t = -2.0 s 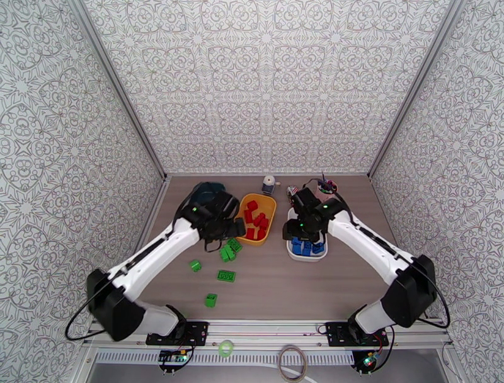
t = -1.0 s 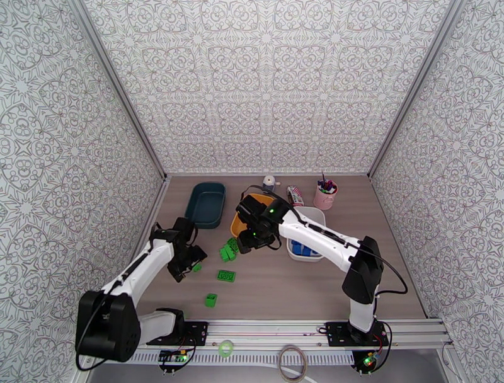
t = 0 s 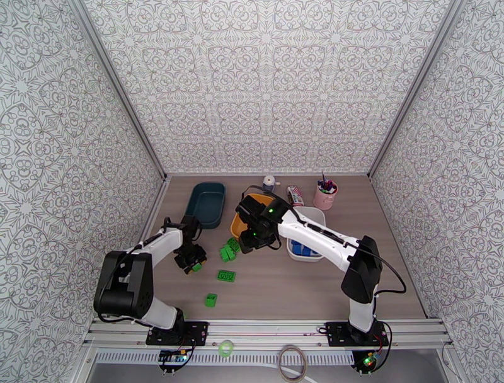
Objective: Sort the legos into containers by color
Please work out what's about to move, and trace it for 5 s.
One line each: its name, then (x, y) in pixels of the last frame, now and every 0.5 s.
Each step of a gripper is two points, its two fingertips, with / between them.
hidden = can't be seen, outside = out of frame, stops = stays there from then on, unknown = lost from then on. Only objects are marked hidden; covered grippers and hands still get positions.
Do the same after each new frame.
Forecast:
small green lego brick: (196, 266) (195, 247) (197, 215) (202, 216) stops
long green lego brick: (226, 276) (226, 276) (226, 276) (226, 276) (226, 276) (226, 276) (226, 276) hidden (226, 276) (229, 275) (243, 322)
left gripper: (191, 272)/(202, 263) (190, 252)/(199, 244) (191, 220)/(202, 211) (188, 223)/(206, 209) (195, 242)/(216, 229) (204, 265)/(228, 255) (211, 284)/(236, 277) (210, 286)/(234, 280) (214, 279)/(237, 276) (220, 275)/(235, 273) (217, 274)/(239, 272)
right gripper: (250, 247)/(271, 240) (253, 240)/(274, 235) (258, 235)/(279, 231) (263, 237)/(285, 234) (267, 241)/(289, 239) (270, 246)/(292, 245) (273, 251)/(296, 250) (277, 252)/(300, 252) (275, 250)/(298, 250) (274, 247)/(297, 247) (273, 245)/(296, 245)

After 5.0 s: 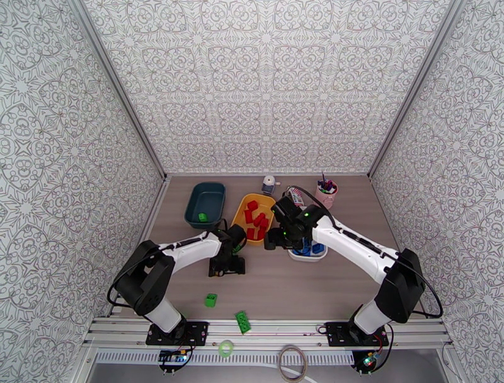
long green lego brick: (243, 322) (243, 322) (243, 322) (243, 322) (243, 322) (239, 281) (205, 213) (211, 210) stops
left gripper: (217, 274)/(239, 272) (220, 281)/(243, 277) (224, 316)/(247, 314) (229, 323)/(248, 321) (236, 319)/(250, 318) (232, 280)/(244, 275) (197, 216)/(207, 208) (192, 219)/(211, 207) (192, 248)/(213, 234) (194, 288)/(219, 271) (198, 312)/(222, 293)
right gripper: (273, 245)/(296, 245) (276, 247)/(298, 247) (287, 259)/(310, 259) (290, 261)/(314, 262) (291, 260)/(314, 262) (287, 254)/(310, 255) (262, 236)/(285, 233) (267, 241)/(291, 238) (266, 245)/(289, 241) (255, 247)/(278, 242) (252, 252)/(274, 245)

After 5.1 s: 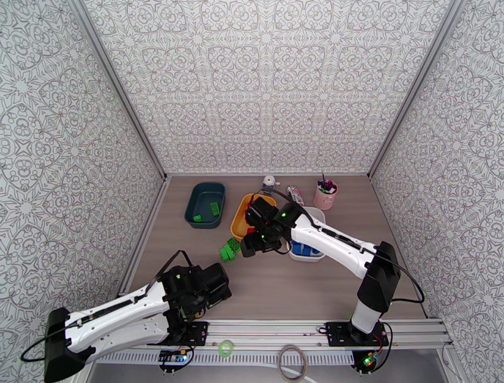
small green lego brick: hidden hidden hidden hidden hidden hidden (211, 300) (210, 273) (209, 243) (207, 213) (207, 214)
left gripper: (198, 314)/(222, 296) (198, 320)/(221, 303) (198, 323)/(222, 307) (198, 323)/(222, 308) (198, 315)/(220, 299) (198, 311)/(220, 301) (203, 306)/(219, 302) (202, 278)/(217, 273) (200, 248)/(215, 241) (199, 218)/(214, 210) (203, 235)/(221, 226)
right gripper: (251, 252)/(274, 246) (253, 260)/(276, 253) (254, 261)/(278, 256) (257, 262)/(280, 258) (257, 262)/(280, 258) (257, 262)/(281, 258) (257, 262)/(281, 258) (259, 254)/(282, 250) (261, 245)/(284, 241) (262, 235)/(285, 232) (262, 238)/(285, 235)

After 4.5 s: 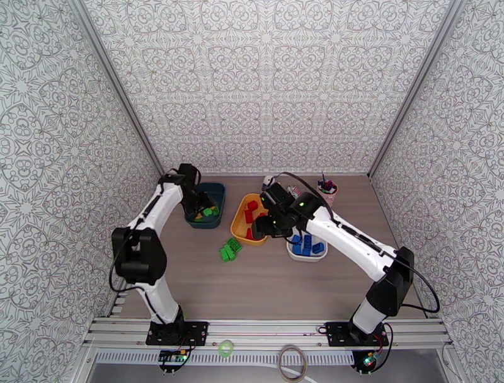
long green lego brick: (224, 255) hidden hidden hidden hidden (222, 248) (215, 230) (208, 213) hidden hidden hidden
long green lego brick: (230, 252) (230, 252) (230, 252) (230, 252) hidden hidden hidden (224, 242) stops
left gripper: (198, 216)/(213, 208) (203, 236)/(222, 228) (208, 257)/(230, 247) (212, 272)/(236, 262) (214, 263)/(232, 256) (213, 250)/(226, 245) (205, 232)/(219, 225) (197, 214)/(212, 206) (201, 223)/(219, 214) (209, 239)/(229, 229) (216, 252)/(237, 240)
right gripper: (262, 235)/(285, 232) (263, 238)/(285, 235) (263, 241)/(286, 238) (263, 243)/(286, 241) (266, 239)/(288, 237) (263, 233)/(285, 231) (253, 221)/(276, 221) (244, 210)/(267, 210) (250, 216)/(273, 216) (261, 227)/(283, 227) (271, 235)/(294, 234)

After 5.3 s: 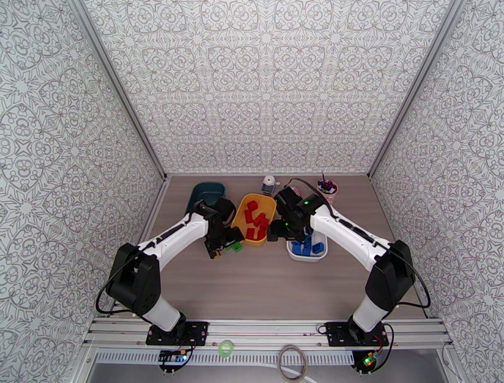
long green lego brick: (224, 242) (224, 242) (224, 242) (224, 242) (224, 243) (223, 246) (213, 233) (206, 217) hidden hidden (209, 215)
left gripper: (217, 255)/(238, 242) (218, 255)/(236, 243) (217, 250)/(233, 239) (216, 246)/(230, 235) (217, 245)/(227, 237) (217, 246)/(226, 239) (208, 232)/(216, 226) (198, 219)/(210, 210) (202, 238)/(222, 225) (215, 259)/(235, 247) (224, 258)/(241, 250)

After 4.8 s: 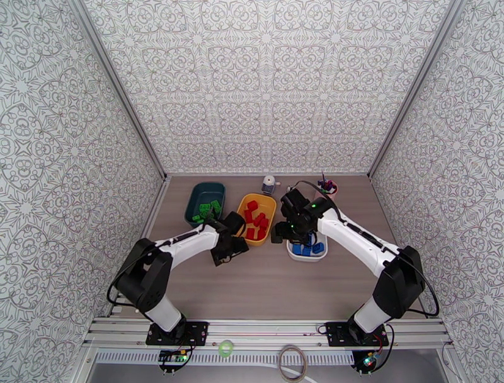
long green lego brick: hidden hidden (227, 245) (217, 230) (206, 209) stops
left gripper: (224, 261)/(243, 251) (225, 255)/(238, 248) (224, 251)/(234, 246) (212, 236)/(223, 230) (192, 211)/(206, 205) (174, 204)/(195, 199) (157, 197)/(183, 192) (154, 204)/(183, 200) (161, 222)/(190, 216) (165, 228)/(193, 222) (166, 224)/(194, 217)
right gripper: (280, 239)/(303, 240) (281, 238)/(304, 239) (281, 237)/(304, 237) (278, 233)/(301, 234) (283, 223)/(308, 226) (302, 211)/(333, 215) (320, 198)/(358, 204) (330, 199)/(368, 207) (335, 210)/(368, 218) (335, 215)/(366, 222) (332, 215)/(363, 220)

